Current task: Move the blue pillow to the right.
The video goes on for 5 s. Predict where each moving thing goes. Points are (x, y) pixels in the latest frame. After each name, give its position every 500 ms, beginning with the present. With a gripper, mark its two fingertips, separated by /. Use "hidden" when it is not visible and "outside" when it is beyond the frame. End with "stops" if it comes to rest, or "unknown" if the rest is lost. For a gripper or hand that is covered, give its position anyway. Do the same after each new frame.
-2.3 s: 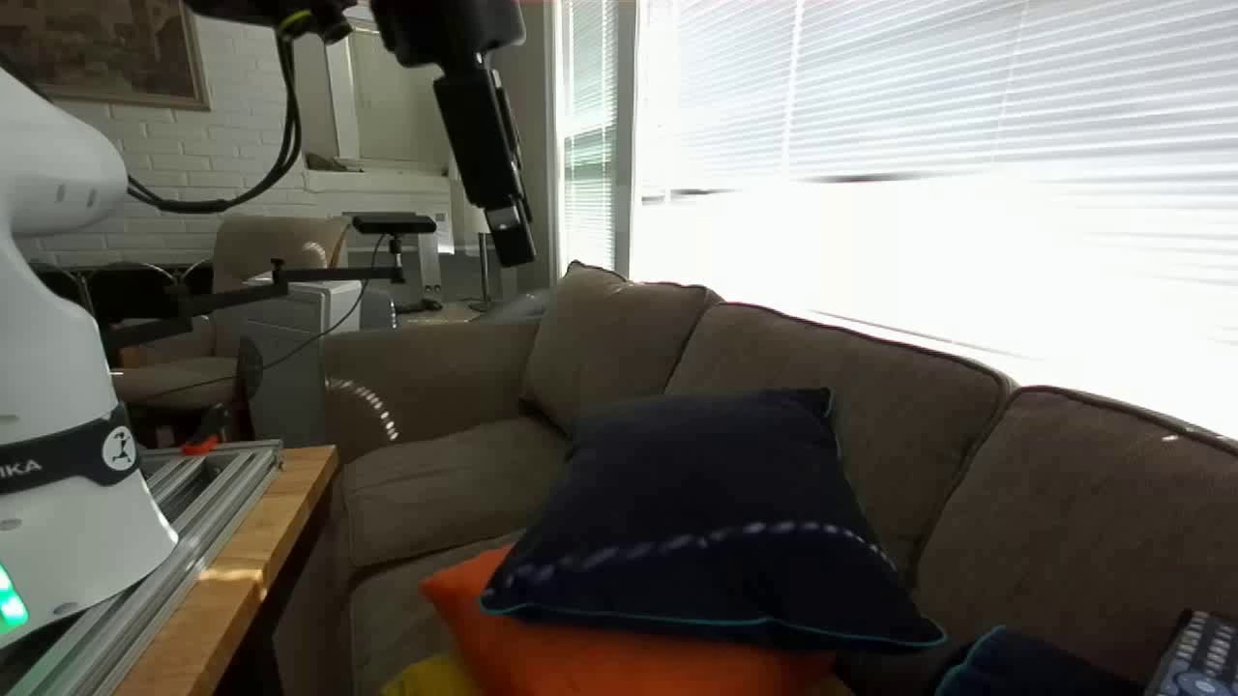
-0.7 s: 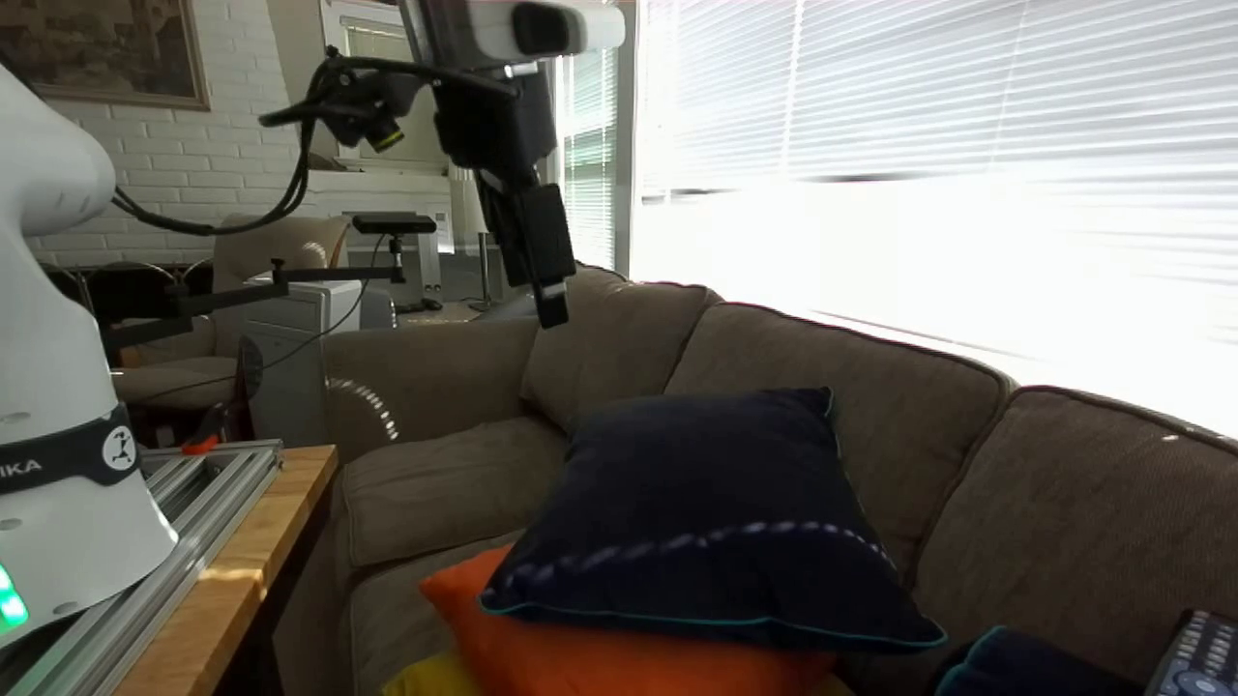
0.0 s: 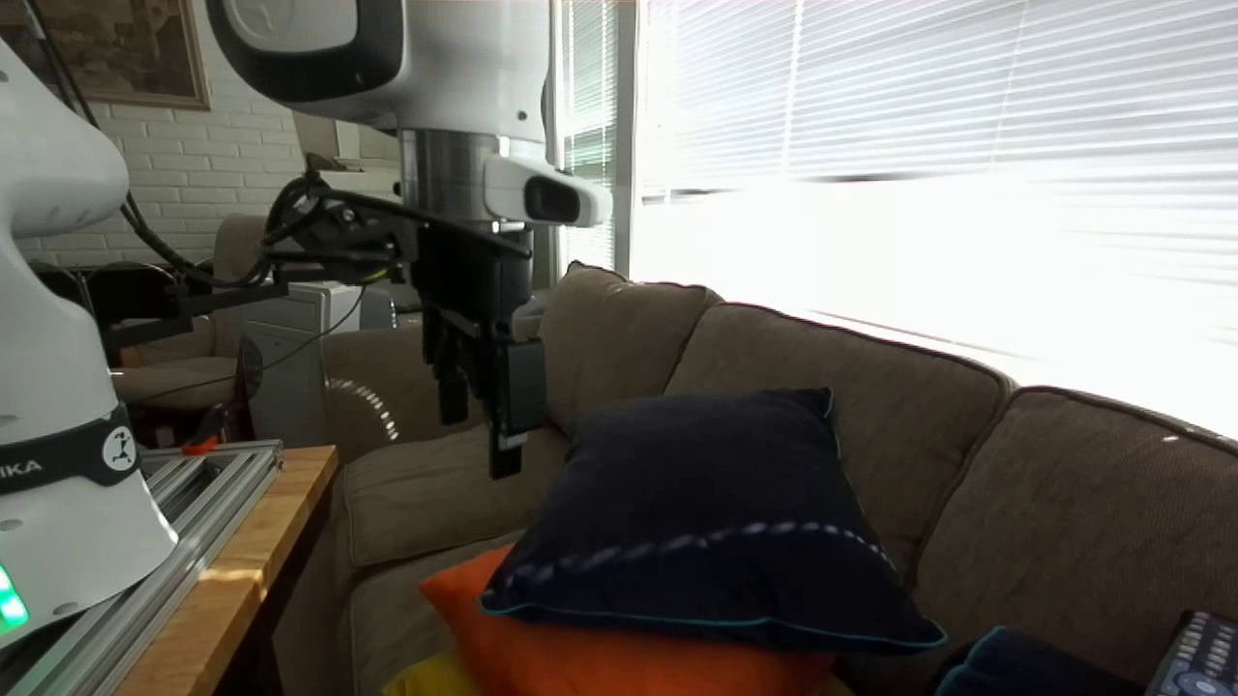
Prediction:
gripper: (505, 470)/(458, 422) (538, 534)/(488, 480) (538, 559)/(508, 488) (561, 565)/(532, 488) (560, 568)/(531, 491) (563, 566)/(525, 496) (565, 579)/(516, 520) (569, 588)/(521, 535) (537, 612)/(492, 557) (530, 610)/(505, 580) (529, 596)/(524, 591)

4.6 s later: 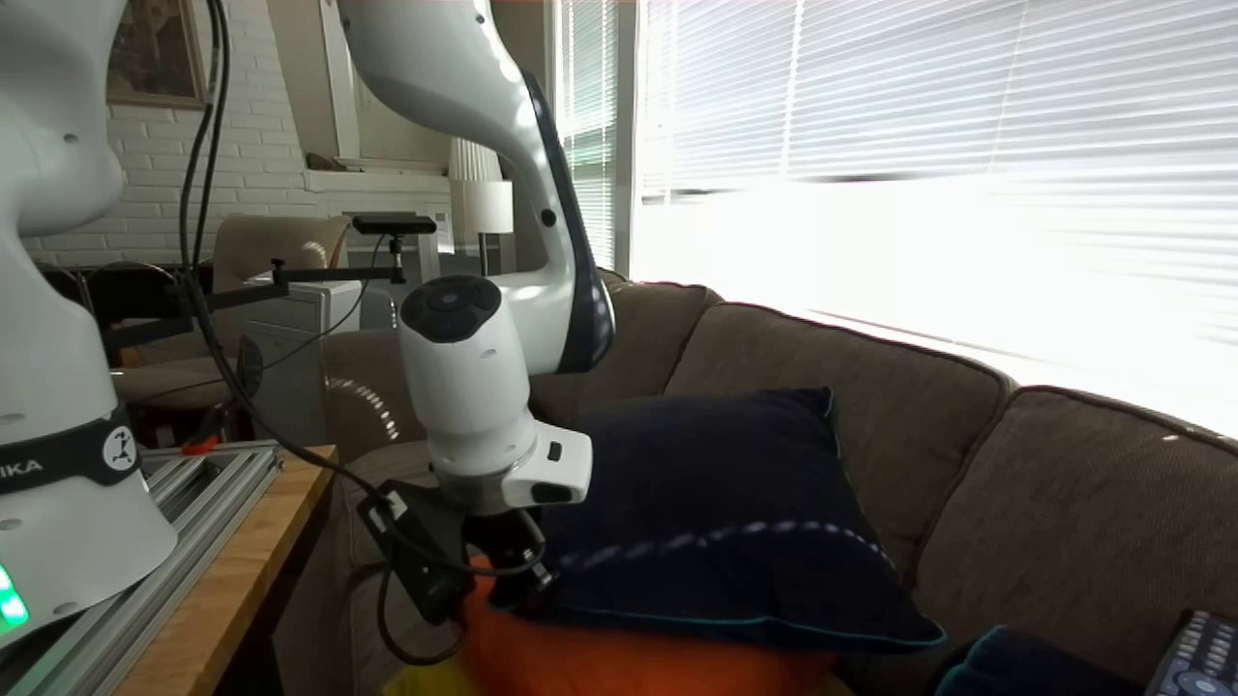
navy blue pillow with teal piping: (710, 526) (716, 522) (727, 514) (747, 498) (754, 481) (748, 423) (768, 363) (824, 330) (887, 330) (938, 369) (979, 421)
gripper: (530, 608)/(509, 584) (531, 594)/(526, 589) (544, 568)/(538, 563) (567, 507)/(559, 502) (598, 389)/(590, 387) (640, 239)/(629, 239) (685, 135)/(674, 138) (720, 34)/(707, 39) outside outside/(781, 3) outside/(915, 8)

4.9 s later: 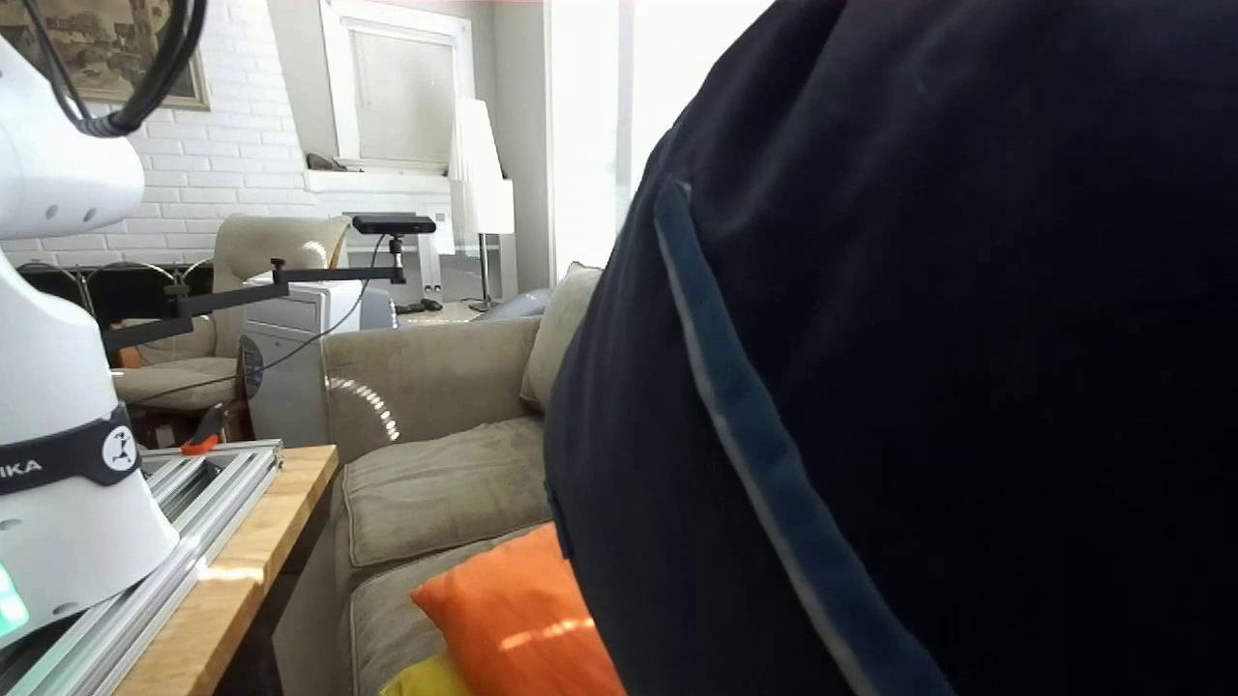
navy blue pillow with teal piping: (975, 398) (988, 482) (1001, 562) (1006, 619) (1012, 675) (1007, 688) (998, 686) (990, 674) (983, 644) (955, 605) (903, 594)
gripper: outside (1000, 154)/(966, 166) (1106, 247)/(1061, 256) (1136, 417)/(1083, 414) (1083, 553)/(1043, 543) (1116, 585)/(1080, 574) (1143, 544)/(1110, 537) (1141, 527)/(1109, 521) (1082, 469)/(1054, 464) (993, 377)/(967, 374) (929, 328)/(902, 325)

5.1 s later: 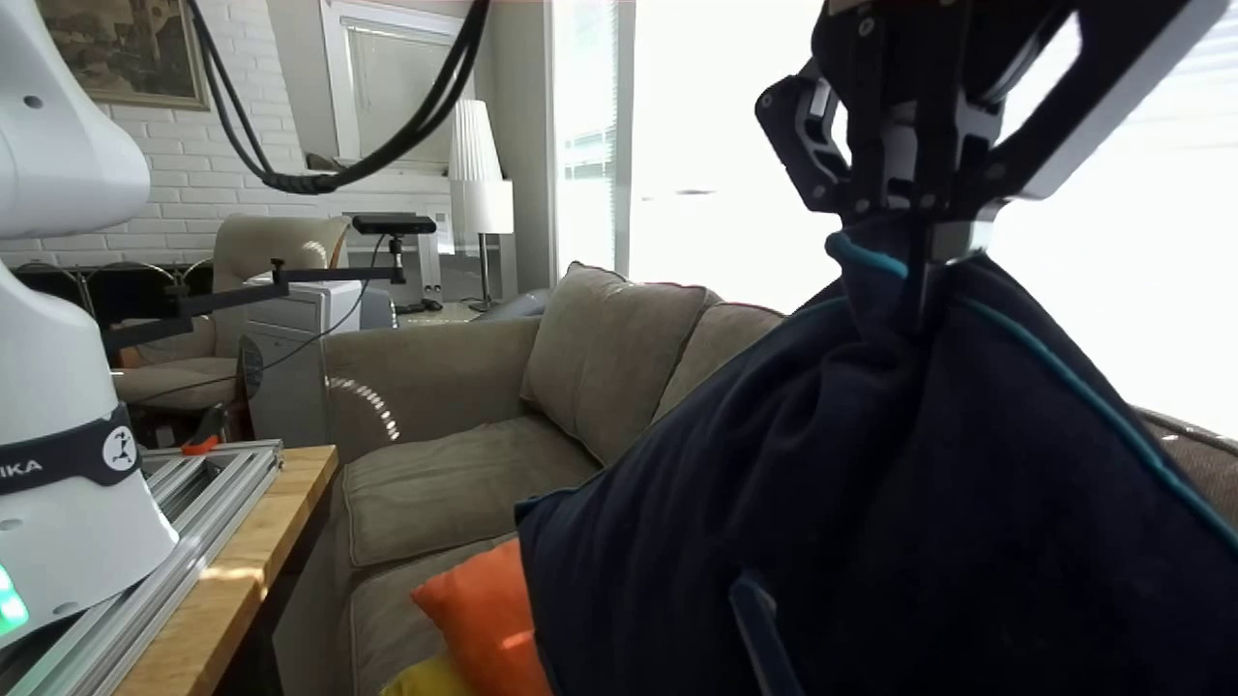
navy blue pillow with teal piping: (892, 592) (861, 615) (841, 643) (836, 662) (846, 665) (833, 678) (840, 688) (869, 690) (895, 690) (858, 692) (835, 693)
gripper: (921, 332)/(894, 330) (869, 356)/(841, 352) (860, 399)/(830, 392) (891, 497)/(863, 486) (904, 491)/(875, 480) (872, 556)/(845, 542) (952, 645)/(922, 628) outside outside outside outside

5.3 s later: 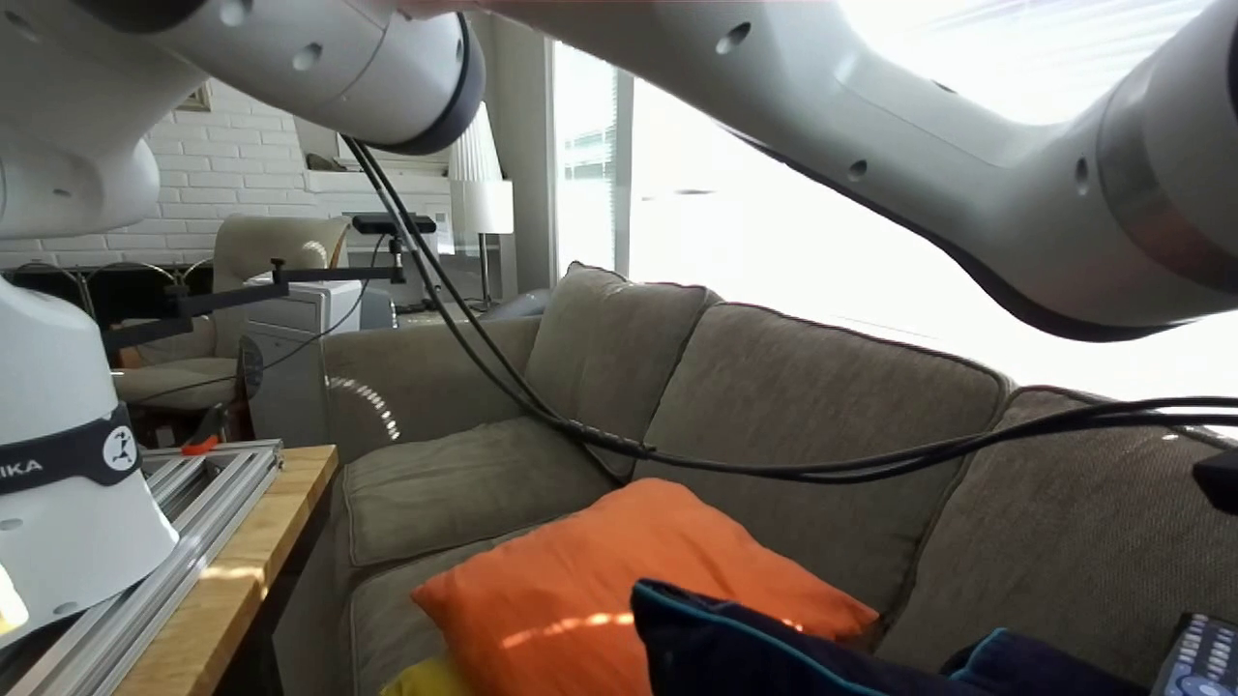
navy blue pillow with teal piping: (851, 692) (952, 672) (974, 656) (971, 658) (969, 659) (947, 677) (941, 677) (957, 668) (952, 674) (926, 682) (935, 680)
gripper: outside outside outside outside outside outside (1184, 684)/(1173, 674) (1151, 671)/(1143, 661) outside outside outside

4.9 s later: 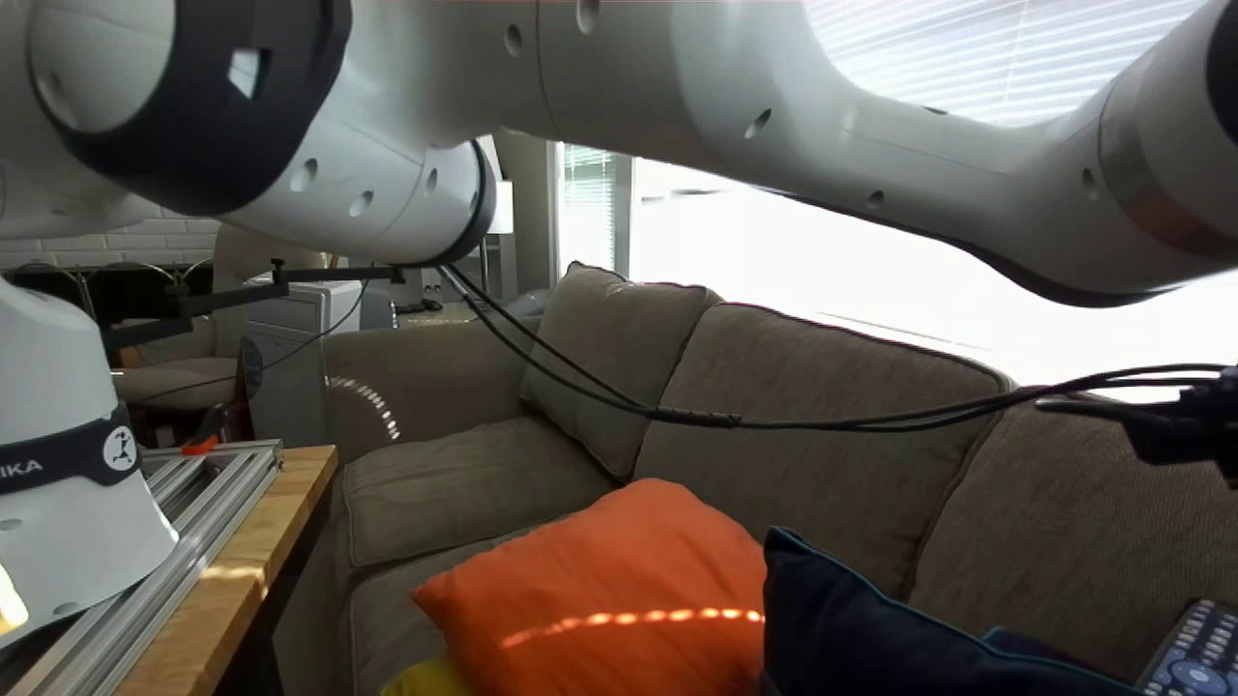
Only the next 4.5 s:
navy blue pillow with teal piping: (932, 681) (941, 680) (951, 679) stops
gripper: outside outside outside outside outside outside outside outside outside outside/(1203, 320)

